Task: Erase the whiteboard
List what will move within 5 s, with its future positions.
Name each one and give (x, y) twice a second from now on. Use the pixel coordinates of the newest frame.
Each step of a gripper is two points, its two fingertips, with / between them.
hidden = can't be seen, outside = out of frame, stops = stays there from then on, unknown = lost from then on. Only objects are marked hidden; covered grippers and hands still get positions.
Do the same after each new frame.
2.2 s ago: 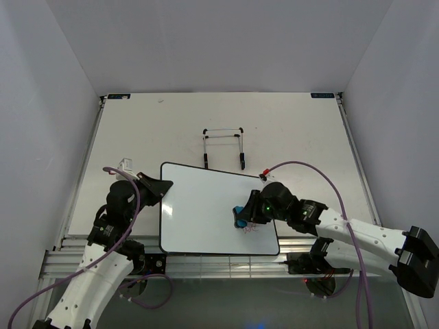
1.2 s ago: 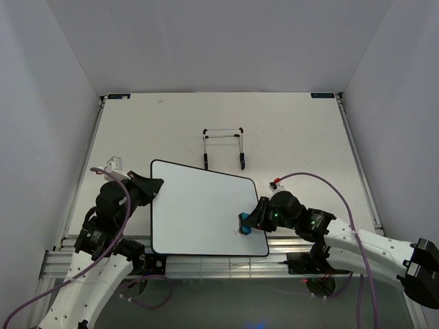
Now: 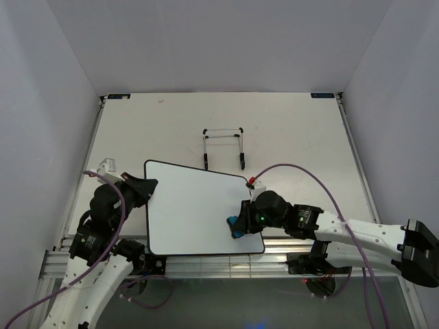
blue eraser: (235, 227) (218, 226) (247, 238) (244, 239) (266, 242) (254, 219) (217, 202) (225, 208) (251, 188) (281, 182) (290, 188)
robot's left gripper: (154, 180)/(155, 180) (154, 181)/(155, 181) (155, 180)/(156, 179) (154, 178)/(155, 178) (156, 178)/(157, 177) (159, 178)/(160, 177) (160, 177)/(161, 177) (161, 178)/(162, 177) (160, 177)/(161, 176) (161, 175)/(162, 174) (165, 175)/(166, 175)
robot's right gripper: (232, 228)/(236, 227) (216, 227)/(220, 226) (246, 239)/(250, 240) (243, 240)/(248, 241) (264, 241)/(270, 242) (252, 211)/(258, 212) (207, 202)/(211, 200) (224, 206)/(228, 204) (250, 187)/(254, 188) (281, 181)/(286, 182) (286, 187)/(297, 189)

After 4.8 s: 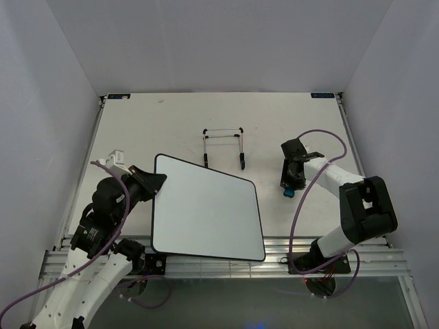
black-framed whiteboard: (206, 211) (209, 213) (207, 208) (202, 193) (212, 169) (234, 143) (251, 118) (243, 104) (232, 103) (230, 110) (229, 118)
robot's left gripper: (163, 175)/(164, 174) (167, 175)/(168, 174) (170, 171)/(171, 171) (171, 145)/(172, 144) (194, 115)/(195, 115) (219, 92)/(220, 92) (232, 74)/(233, 74) (218, 64)/(219, 64) (202, 67)/(203, 67) (193, 78)/(193, 79) (190, 91)/(190, 91)
robot's right gripper: (286, 186)/(295, 188) (288, 183)/(300, 186) (287, 174)/(300, 176) (287, 172)/(306, 174) (288, 174)/(309, 176) (289, 174)/(311, 176) (291, 173)/(313, 175) (289, 173)/(312, 174) (285, 175)/(308, 175) stops

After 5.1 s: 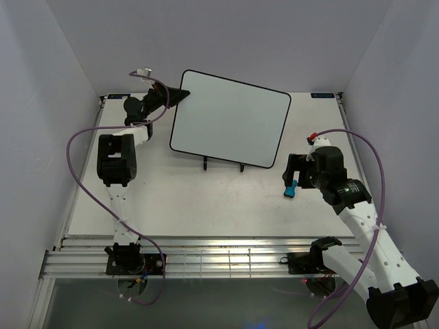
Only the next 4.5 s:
robot's left gripper: (189, 92)/(189, 92) (183, 96)/(183, 96) (183, 97)/(183, 97) (179, 106)/(179, 106) (176, 111)/(180, 117) (150, 102)/(159, 105) (123, 114)/(146, 107) (97, 160)/(125, 153) (104, 168)/(131, 161) (105, 167)/(131, 160)
robot's right gripper: (284, 175)/(306, 175) (283, 175)/(305, 175) (282, 174)/(304, 174) (282, 174)/(304, 174) (281, 174)/(303, 173) (284, 173)/(306, 172) (310, 153)/(337, 155) (319, 168)/(348, 169) (321, 174)/(350, 175) (320, 174)/(349, 175)

